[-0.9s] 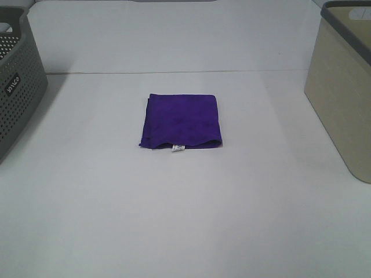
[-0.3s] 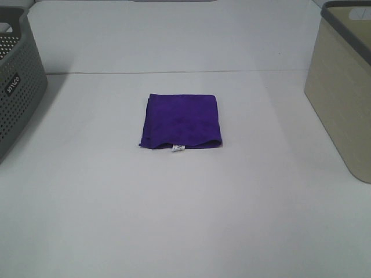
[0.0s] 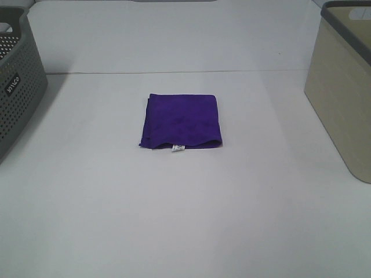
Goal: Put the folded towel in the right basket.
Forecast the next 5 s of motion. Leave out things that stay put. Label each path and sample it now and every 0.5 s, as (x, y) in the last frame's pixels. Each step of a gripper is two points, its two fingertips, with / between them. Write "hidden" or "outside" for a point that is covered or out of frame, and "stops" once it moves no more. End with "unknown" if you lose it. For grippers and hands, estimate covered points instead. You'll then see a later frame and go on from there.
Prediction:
purple folded towel: (181, 122) (181, 122) (181, 122) (181, 122) (181, 122) (181, 122) (181, 122) (181, 122) (181, 122) (180, 122) (164, 122)
black robot gripper: outside outside outside outside outside outside outside (303, 65)/(350, 84) (252, 93)/(291, 106) (203, 118)/(233, 126) (177, 120)/(192, 122)

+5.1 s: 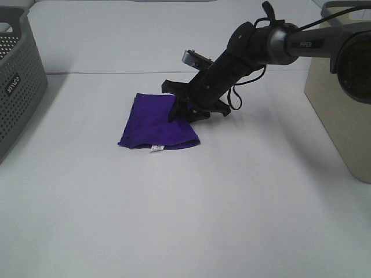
purple folded towel: (159, 122) (172, 123) (219, 10) hidden hidden hidden hidden hidden hidden hidden hidden
black robot gripper: (170, 120)/(181, 120) (178, 116)/(181, 116) outside outside outside outside outside outside outside outside outside

